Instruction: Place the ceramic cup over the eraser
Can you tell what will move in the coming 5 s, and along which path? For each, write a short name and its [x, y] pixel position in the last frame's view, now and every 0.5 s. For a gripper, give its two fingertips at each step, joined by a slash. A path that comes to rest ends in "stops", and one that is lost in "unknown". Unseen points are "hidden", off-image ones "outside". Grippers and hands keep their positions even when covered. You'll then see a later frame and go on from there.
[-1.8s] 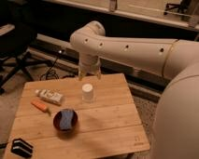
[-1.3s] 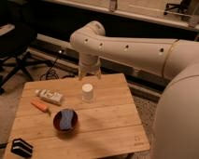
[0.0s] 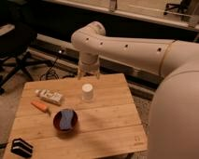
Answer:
white ceramic cup: [88, 93] [88, 93] [88, 93] [88, 93] [88, 93] [88, 93] [87, 92] [85, 90] [80, 80] [59, 79] [46, 85]
robot's right gripper: [78, 79]/[98, 77] [74, 75]/[92, 75] [76, 84]/[93, 83] [78, 87]/[94, 88] [79, 84]/[95, 85] [78, 85]/[94, 85] [78, 88]/[94, 88] [81, 88]/[88, 87] [81, 75]/[82, 75] [62, 73]/[63, 73] [48, 80]/[49, 80]

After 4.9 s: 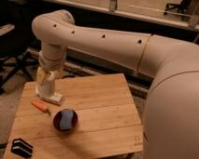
white ceramic cup: [47, 85] [45, 86] [40, 88] [21, 105] [4, 124] [5, 136] [8, 138] [12, 139] [15, 139] [14, 140] [12, 141]
robot's right gripper: [50, 80]/[51, 79] [48, 80]/[49, 79] [45, 82]/[46, 81] [18, 92]/[19, 91] outside outside/[1, 129] [3, 133]/[4, 131] [6, 136]/[8, 134] [11, 134]/[12, 132] [11, 135]/[12, 133] [8, 136]/[9, 134]

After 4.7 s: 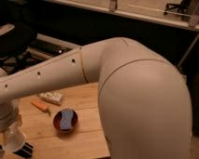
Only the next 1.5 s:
white ceramic cup: [14, 139] [11, 143] [16, 144] [16, 142]
robot's right gripper: [10, 134]/[12, 132] [7, 137]/[8, 135] [10, 141]/[13, 137] [3, 151]/[18, 129]

